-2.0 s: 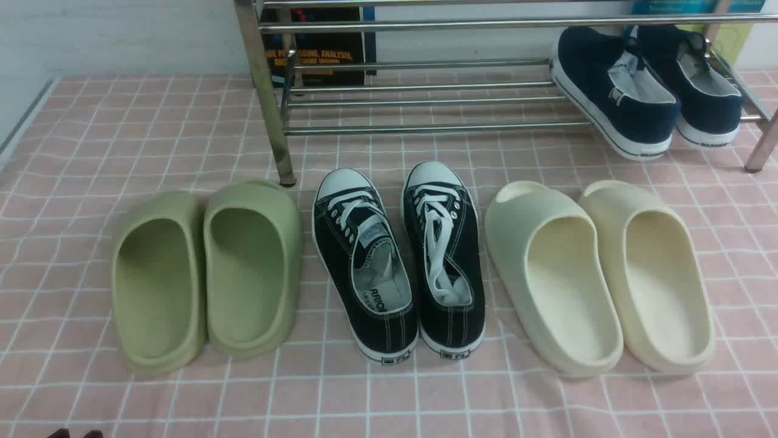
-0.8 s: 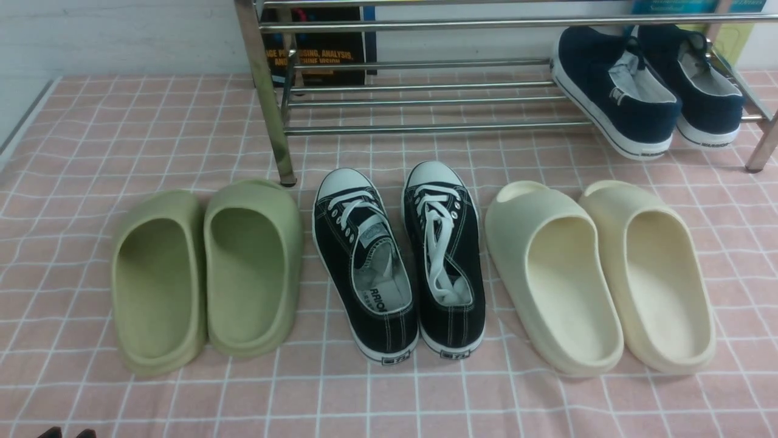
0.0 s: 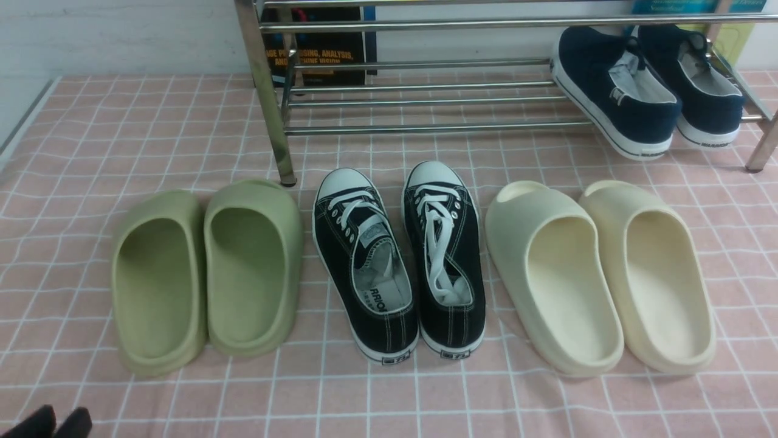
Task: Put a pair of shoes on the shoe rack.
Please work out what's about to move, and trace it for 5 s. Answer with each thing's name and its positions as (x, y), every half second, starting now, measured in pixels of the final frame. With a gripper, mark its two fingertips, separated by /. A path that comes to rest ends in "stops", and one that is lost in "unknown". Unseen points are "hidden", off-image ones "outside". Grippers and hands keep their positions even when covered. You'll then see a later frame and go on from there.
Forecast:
black canvas sneaker: (366, 264) (366, 264) (366, 264) (366, 264) (366, 264) (366, 264) (364, 229) (361, 186) (358, 143) (376, 107) (380, 94)
robot's left gripper: (62, 415)/(93, 420) outside outside (170, 190)/(171, 190) (336, 254)/(336, 254) (340, 230)/(380, 234) (360, 285)/(399, 290) (362, 226)/(364, 226) (355, 132)/(357, 132) (378, 97)/(380, 96) (380, 86)/(384, 85)

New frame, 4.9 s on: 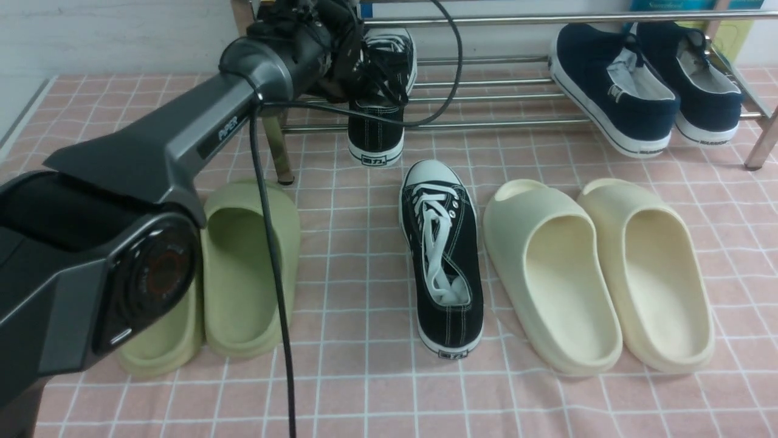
black canvas sneaker: (444, 259) (444, 259) (444, 259) (444, 259) (444, 259) (444, 259) (446, 256) (458, 237) (463, 202) (459, 147) (457, 110)
robot's left gripper: (381, 88)/(384, 87) (357, 85)/(390, 80) (341, 131)/(348, 134) (385, 127)/(385, 127) (394, 143)/(394, 143) (420, 238)/(422, 239) (429, 256)/(473, 261) (452, 272)/(459, 273) (500, 155)/(503, 155) (473, 121)/(476, 121) (465, 116)/(468, 116)

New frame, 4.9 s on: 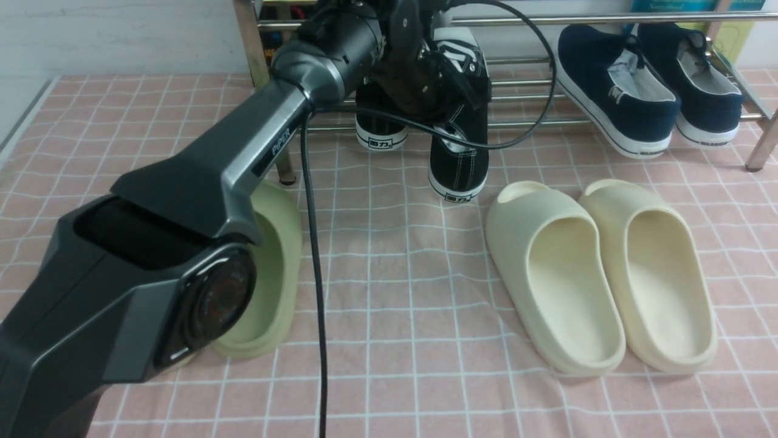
black canvas sneaker: (458, 113) (453, 96) (453, 105) (453, 111) (453, 111) (454, 108) (456, 102) (457, 96) stops
robot's left gripper: (465, 119)/(468, 118) (461, 101)/(464, 101) (455, 117)/(477, 118) (442, 73)/(470, 74) (495, 220)/(495, 220) (455, 183)/(455, 183) (459, 196)/(459, 197) (482, 155)/(484, 155) (486, 133)/(488, 133) (472, 100)/(474, 101) outside

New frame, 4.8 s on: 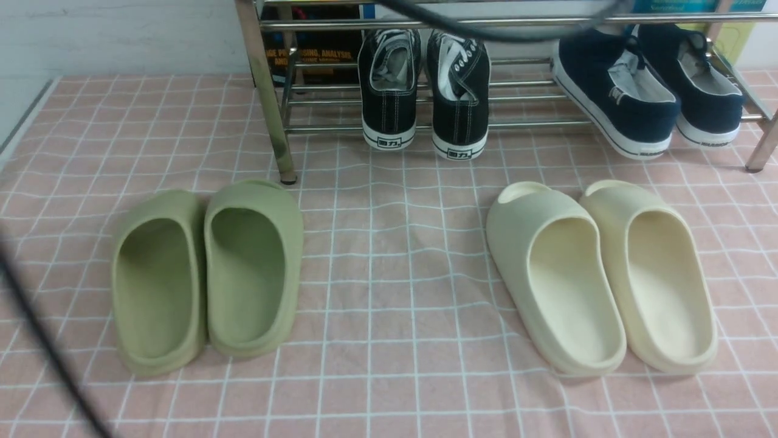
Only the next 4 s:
robot's left gripper: outside (261, 133)/(266, 136) (258, 360)/(260, 361) (223, 423)/(225, 425) (78, 415)/(81, 416) (67, 434)/(70, 434) (74, 436)/(78, 436) stops

